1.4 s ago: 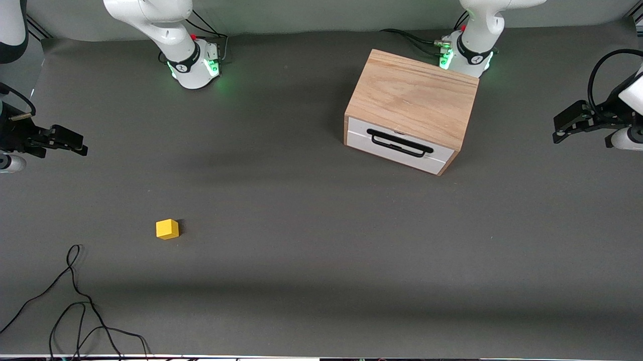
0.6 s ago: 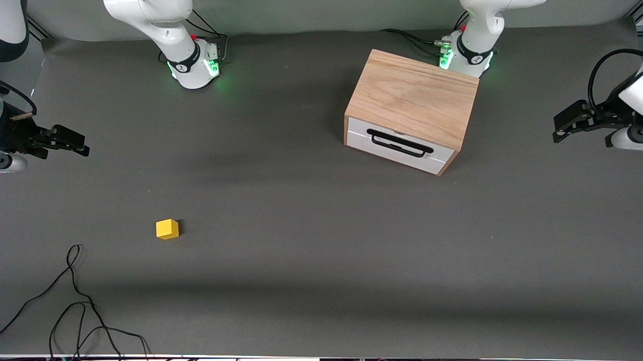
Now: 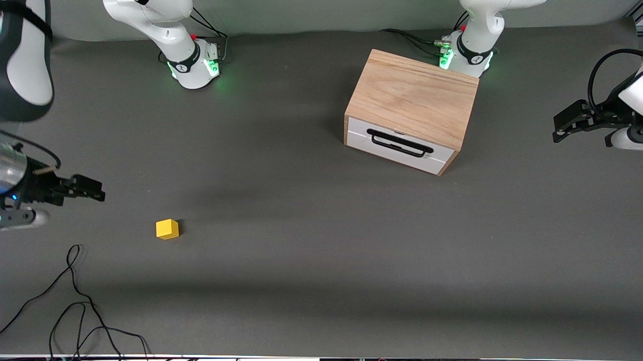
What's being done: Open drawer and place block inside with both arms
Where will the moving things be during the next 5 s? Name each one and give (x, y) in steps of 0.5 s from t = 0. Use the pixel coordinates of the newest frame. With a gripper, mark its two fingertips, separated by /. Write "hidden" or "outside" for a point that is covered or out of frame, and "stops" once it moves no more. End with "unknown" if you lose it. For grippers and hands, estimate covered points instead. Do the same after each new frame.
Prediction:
yellow block: (167, 229) (167, 229) (167, 229) (167, 229) (167, 229) (165, 231) (136, 214) (115, 189) (102, 163) (96, 151) (96, 151)
white-fronted wooden drawer with black handle: (407, 120) (407, 120) (407, 120) (407, 120) (407, 120) (407, 120) (407, 120) (405, 126) (401, 134) stops
robot's left gripper: (556, 139)/(605, 142) (548, 139)/(595, 143) (529, 147)/(571, 142) (460, 157)/(493, 138) (404, 171)/(424, 145) (392, 167)/(408, 143) (391, 167)/(406, 144) (386, 178)/(400, 155) (384, 206)/(398, 180) (387, 216)/(401, 190) (388, 202)/(403, 176)
robot's right gripper: (64, 200)/(102, 196) (89, 218)/(123, 214) (134, 225)/(162, 222) (150, 229)/(176, 225) (156, 232)/(181, 228) (161, 233)/(176, 231) (131, 222)/(149, 219) (97, 181)/(117, 179) (90, 156)/(109, 157) stops

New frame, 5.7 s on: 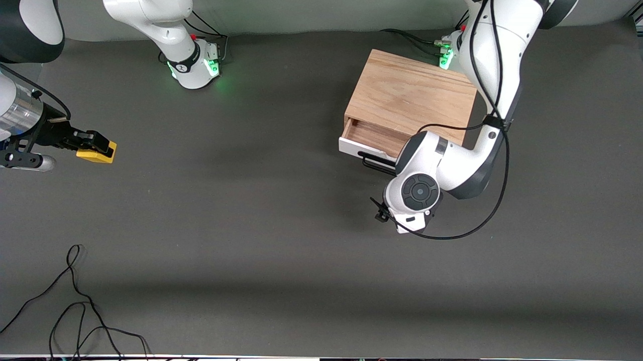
yellow block: (96, 151) (96, 151) (96, 151) (96, 151) (96, 151) (96, 151) (147, 146) (202, 141) (263, 142) (318, 142) hidden
white-fronted wooden drawer with black handle: (400, 138) (400, 138) (396, 147) (392, 157) stops
robot's left gripper: (382, 210)/(396, 185) (388, 197)/(404, 172) (387, 200)/(402, 175) (379, 222)/(393, 197) (380, 227)/(394, 200) (425, 163)/(451, 136) (481, 119)/(521, 108) (503, 148)/(543, 146) (505, 145)/(547, 144) (502, 135)/(544, 134) (507, 133)/(549, 132)
robot's right gripper: (91, 152)/(110, 154) (91, 152)/(110, 154) (91, 152)/(110, 154) (91, 152)/(110, 153) (91, 152)/(110, 153) (91, 152)/(110, 153) (114, 149)/(133, 150) (186, 136)/(205, 140) (263, 138)/(282, 144) (307, 142)/(325, 149) (344, 140)/(361, 147)

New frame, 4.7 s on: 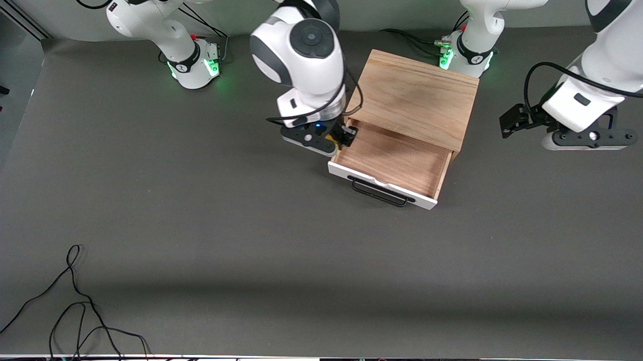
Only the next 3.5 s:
yellow block: (333, 140) hidden hidden (361, 151) stops
robot's right gripper: (322, 140)/(340, 147) (350, 140)/(367, 147) (352, 147)/(368, 153) (352, 150)/(369, 157) (348, 144)/(375, 155) (298, 133)/(331, 147) (184, 144)/(222, 154) (76, 145)/(114, 147)

